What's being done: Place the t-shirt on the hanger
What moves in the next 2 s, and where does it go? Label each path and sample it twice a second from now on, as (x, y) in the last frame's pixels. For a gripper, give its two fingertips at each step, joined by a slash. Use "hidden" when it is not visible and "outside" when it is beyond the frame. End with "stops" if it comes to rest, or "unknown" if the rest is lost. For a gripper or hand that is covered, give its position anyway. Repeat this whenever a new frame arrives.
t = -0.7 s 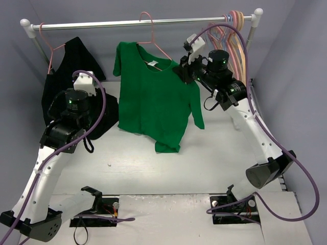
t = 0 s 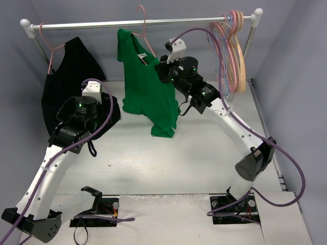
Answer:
green t-shirt: (149, 87) (144, 93) stops
pink plastic hanger: (144, 44) (137, 54) stops
robot's left gripper: (91, 112)/(107, 112) (90, 114)/(107, 114) (88, 115)/(105, 115) (85, 132)/(102, 133) (88, 148)/(104, 148)
robot's right gripper: (155, 67)/(158, 67) (147, 78)/(149, 77) (143, 81)/(163, 73) (199, 108)/(223, 99) (213, 120)/(236, 118)

